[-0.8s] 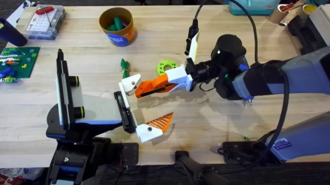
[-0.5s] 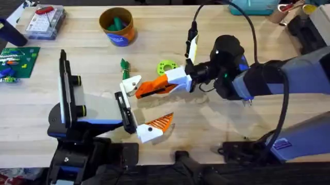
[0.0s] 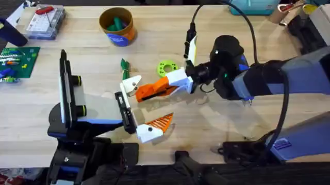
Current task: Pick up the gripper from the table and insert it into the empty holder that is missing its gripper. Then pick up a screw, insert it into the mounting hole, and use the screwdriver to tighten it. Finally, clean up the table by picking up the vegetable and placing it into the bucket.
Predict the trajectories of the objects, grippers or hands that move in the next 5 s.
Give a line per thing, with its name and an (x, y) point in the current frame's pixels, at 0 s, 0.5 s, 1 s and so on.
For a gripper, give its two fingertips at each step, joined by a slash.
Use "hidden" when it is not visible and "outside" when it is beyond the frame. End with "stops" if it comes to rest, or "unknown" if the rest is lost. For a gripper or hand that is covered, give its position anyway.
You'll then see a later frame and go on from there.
detached orange gripper finger: (148, 92) (154, 105) (151, 95) (147, 87) (146, 87) (145, 86) (143, 85) (141, 85) (140, 84) stops
robot's right gripper: (157, 90)/(157, 90) (165, 104)/(165, 104) (162, 94)/(162, 94) (158, 86)/(158, 86) (157, 86)/(157, 86) (156, 85)/(156, 85) (154, 84)/(154, 84) (149, 83)/(149, 83) (146, 81)/(146, 81) (144, 80)/(144, 80) (142, 78)/(144, 81)

